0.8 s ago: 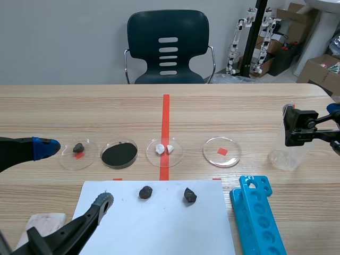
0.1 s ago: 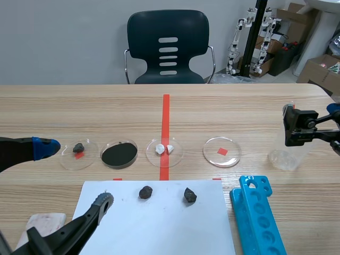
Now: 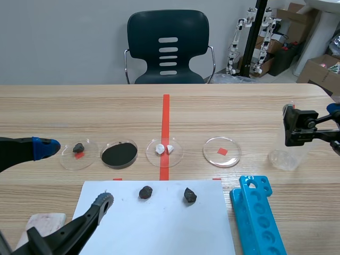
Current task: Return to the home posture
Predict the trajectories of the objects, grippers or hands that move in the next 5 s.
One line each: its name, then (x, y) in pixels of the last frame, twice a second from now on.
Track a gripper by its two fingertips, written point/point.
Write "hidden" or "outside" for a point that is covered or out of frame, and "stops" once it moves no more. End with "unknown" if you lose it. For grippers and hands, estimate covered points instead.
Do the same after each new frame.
robot's left gripper: (61, 153)/(107, 198) (61, 153)/(107, 198) (60, 153)/(107, 198) (56, 151)/(102, 197) (47, 120)/(91, 166) (55, 124)/(96, 176) (63, 142)/(100, 196) (63, 149)/(98, 202) stops
robot's right gripper: (294, 106)/(335, 106) (290, 107)/(331, 106) (278, 133)/(324, 119) (270, 161)/(319, 139) (255, 188)/(306, 167) (233, 199)/(281, 173) (249, 181)/(303, 154) (250, 186)/(303, 159) stops

